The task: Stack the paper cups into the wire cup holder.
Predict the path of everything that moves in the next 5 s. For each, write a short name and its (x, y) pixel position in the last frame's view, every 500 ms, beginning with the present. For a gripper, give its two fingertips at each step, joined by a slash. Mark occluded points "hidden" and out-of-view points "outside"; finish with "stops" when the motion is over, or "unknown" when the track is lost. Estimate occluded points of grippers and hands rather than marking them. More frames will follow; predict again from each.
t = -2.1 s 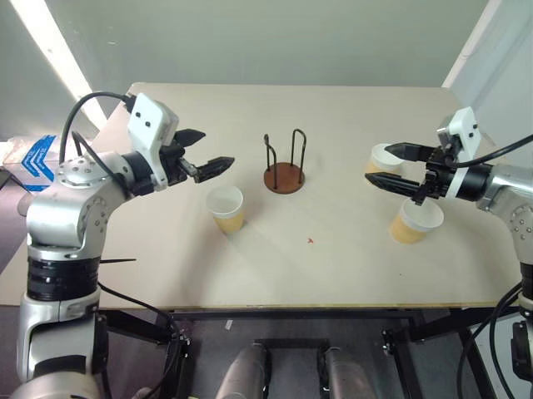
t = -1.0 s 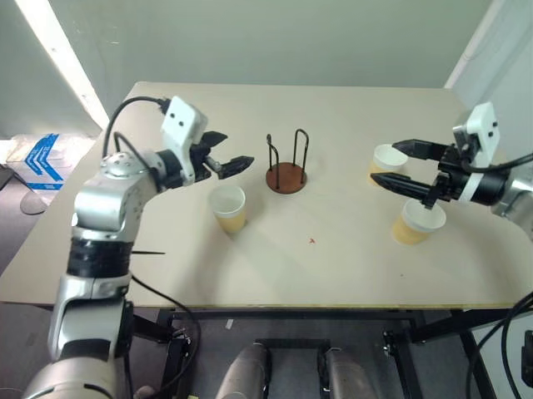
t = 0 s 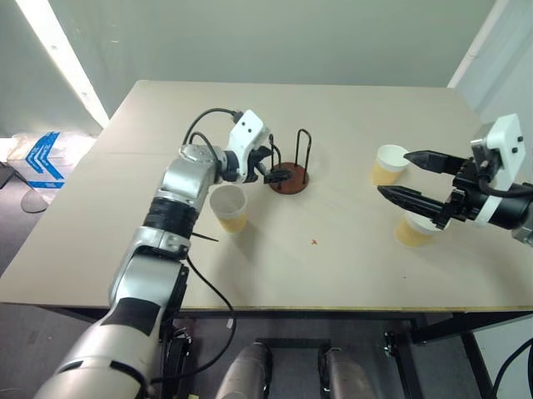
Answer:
wire cup holder with wooden base: (289, 166) (290, 167) (291, 167) (302, 177) (328, 221) (330, 230) (330, 230) (330, 230) (328, 230) stops
yellow and white paper cup: (421, 224) (421, 224) (421, 224) (424, 224) (424, 224) (424, 224) (424, 224) (424, 224) (422, 204) (419, 185) (407, 173)
left gripper: (293, 174)/(274, 151) (295, 169)/(282, 153) (295, 164)/(290, 156) (305, 171)/(303, 167) (330, 215)/(328, 211) (328, 230)/(326, 225) (311, 238)/(310, 210) (302, 229)/(301, 191) (297, 219)/(294, 181) (292, 210)/(288, 172) (289, 203)/(284, 163)
right gripper: (377, 188)/(403, 155) (377, 189)/(404, 157) (377, 191)/(404, 160) (386, 198)/(412, 164) (416, 223)/(436, 175) (406, 229)/(423, 179) (408, 237)/(425, 192) (416, 248)/(431, 206) (415, 228)/(428, 196) (413, 207)/(425, 187) (402, 194)/(412, 182)

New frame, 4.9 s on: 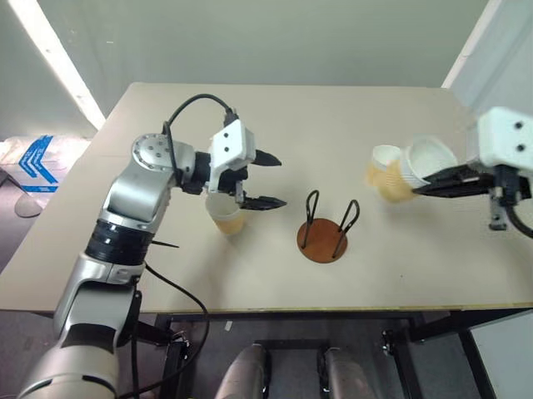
yellow and white paper cup: (417, 170) (364, 186) (343, 200) (331, 215) (326, 221) (326, 221) (326, 221) (326, 221) (330, 225) (336, 229) (336, 229)
yellow and white paper cup: (226, 210) (226, 210) (225, 210) (223, 210) (222, 210) (222, 210) (234, 204) (257, 172) (299, 170) (345, 180) (344, 204)
yellow and white paper cup: (385, 165) (385, 165) (385, 165) (385, 165) (385, 165) (385, 165) (385, 165) (385, 165) (391, 167) (398, 170) (398, 170)
left gripper: (287, 203)/(282, 164) (294, 204)/(291, 161) (276, 210)/(276, 166) (247, 221)/(249, 176) (228, 232)/(231, 190) (223, 239)/(227, 199) (239, 222)/(242, 198) (260, 194)/(259, 169) (300, 192)/(302, 165) (341, 202)/(348, 173) (338, 224)/(347, 196)
right gripper: (411, 191)/(422, 179) (364, 206)/(370, 194) (359, 202)/(365, 184) (370, 189)/(377, 161) (371, 187)/(379, 154) (371, 181)/(381, 150) (367, 186)/(376, 151) (386, 229)/(392, 196) (396, 228)/(406, 194) (405, 229)/(419, 195) (406, 229)/(421, 195)

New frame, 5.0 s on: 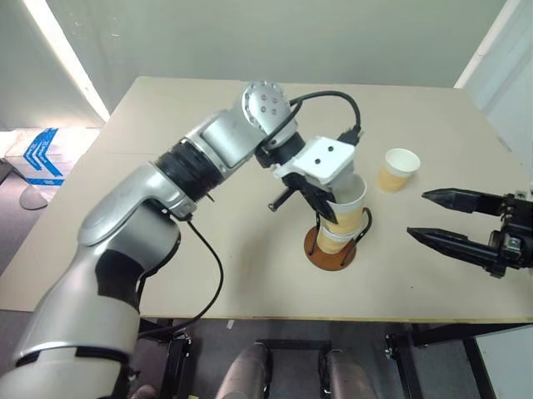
wire cup holder with wooden base: (332, 237) (332, 237) (332, 237) (328, 234) (328, 234) (328, 234) (325, 234) (325, 234) (321, 230) stops
yellow and white paper cup: (336, 229) (336, 229) (336, 229) (332, 227) (332, 227) (332, 227) (328, 225) (328, 225) (323, 222) stops
yellow and white paper cup: (344, 204) (344, 204) (339, 222) (335, 220) (335, 220) (331, 219) (329, 219) (329, 219) (325, 216) stops
yellow and white paper cup: (398, 170) (398, 170) (398, 170) (392, 169) (392, 169) (392, 169) (390, 166) (381, 150) (351, 172) (332, 193) (325, 207)
left gripper: (338, 224)/(347, 196) (337, 224)/(348, 198) (332, 219)/(358, 184) (321, 165)/(322, 123) (302, 137)/(282, 101) (297, 141)/(278, 106) (280, 162)/(267, 127) (264, 171)/(261, 133) (274, 185)/(275, 144) (277, 187)/(279, 148) (279, 188)/(280, 149)
right gripper: (406, 229)/(421, 195) (407, 231)/(422, 197) (408, 228)/(424, 193) (399, 196)/(422, 159) (391, 192)/(404, 157) (380, 187)/(391, 155) (381, 176)/(386, 164) (376, 172)/(390, 155) (351, 196)/(361, 181) (335, 210)/(338, 189) (333, 210)/(326, 174)

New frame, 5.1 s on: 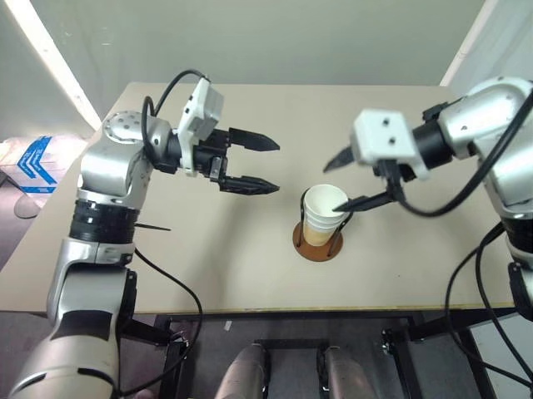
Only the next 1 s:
left gripper: (280, 189)/(281, 149) (267, 185)/(252, 153) (250, 162)/(223, 138)
right gripper: (332, 210)/(323, 171) (385, 148)/(408, 125) (406, 148)/(433, 142)

